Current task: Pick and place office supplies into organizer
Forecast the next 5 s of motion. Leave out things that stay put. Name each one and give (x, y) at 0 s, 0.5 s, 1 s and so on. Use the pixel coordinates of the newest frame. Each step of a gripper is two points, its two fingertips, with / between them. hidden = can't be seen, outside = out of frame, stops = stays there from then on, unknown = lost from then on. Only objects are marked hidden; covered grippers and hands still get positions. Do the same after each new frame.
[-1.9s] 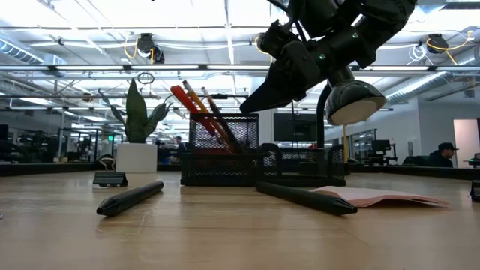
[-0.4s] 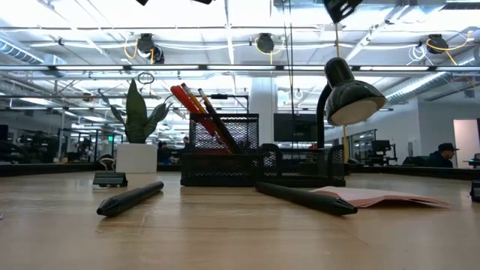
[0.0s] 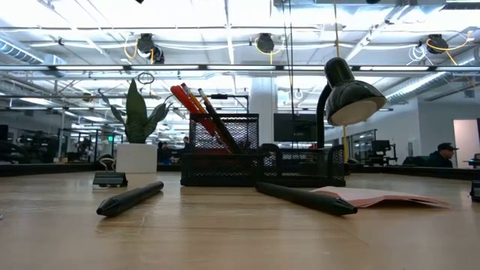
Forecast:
right gripper: outside outside outside outside outside (293, 3)/(290, 9) (293, 62)/(291, 49) (283, 52)/(280, 38) (277, 50)/(272, 34) (284, 91)/(278, 81) (286, 140)/(279, 135)
left gripper: outside outside outside (177, 11)/(169, 16) (131, 25)/(124, 29) outside outside outside outside outside outside

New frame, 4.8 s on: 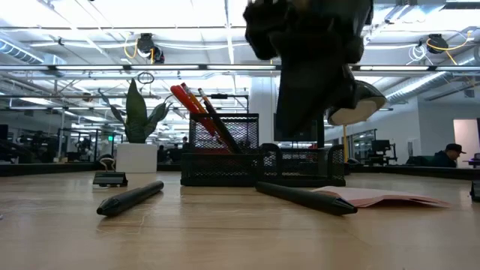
right gripper: (287, 135)/(281, 130) (286, 147)/(276, 141) (286, 160)/(272, 152) (285, 174)/(274, 166) (285, 188)/(276, 180) (283, 193)/(270, 185) (287, 194)/(270, 187) (289, 194)/(272, 188) (281, 194)/(270, 189) (271, 194)/(267, 190) (260, 194)/(264, 191)

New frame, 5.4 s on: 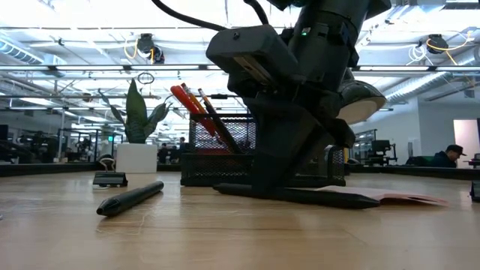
black stylus pen: (296, 195) (314, 196) (321, 196) (305, 164) (278, 98) (250, 61) (230, 53) (222, 47) (220, 51) (223, 68) (223, 65)
right gripper: (259, 194)/(263, 191) (277, 195)/(280, 191) (282, 194)/(285, 190) (269, 162)/(273, 159) (247, 95)/(251, 93) (227, 54)/(231, 53) (215, 43)/(218, 44) (214, 36)/(216, 38) (216, 39)/(218, 42) (219, 56)/(221, 58) (218, 54)/(221, 56)

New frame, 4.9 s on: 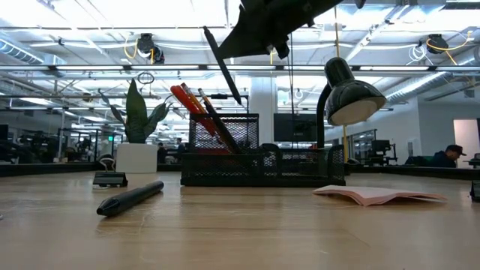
black stylus pen: (223, 65) (223, 65) (223, 67) (225, 71) (228, 76) (230, 79) (233, 83) (232, 91) (234, 98) (238, 106) (243, 112)
right gripper: (218, 54)/(221, 56) (218, 54)/(221, 56) (219, 55)/(221, 57) (221, 60)/(223, 62) (224, 65)/(226, 67) (226, 68)/(228, 71) (229, 72)/(231, 74) (228, 79)/(230, 82) (230, 86)/(232, 88) (235, 93)/(237, 95) (241, 100)/(243, 103)

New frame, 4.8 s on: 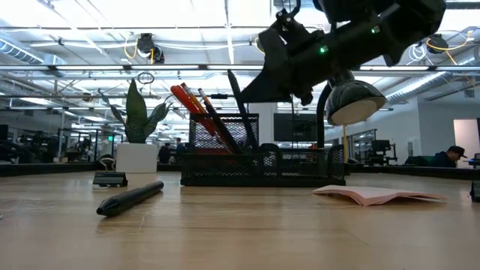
black stylus pen: (242, 111) (245, 115) (244, 117) (243, 119) (233, 123) (223, 127) stops
right gripper: (239, 98)/(241, 100) (243, 103)/(245, 106) (242, 107)/(246, 109) (241, 110)/(246, 113) (238, 100)/(243, 103) (235, 90)/(241, 93) (241, 25)/(246, 32) outside outside outside outside

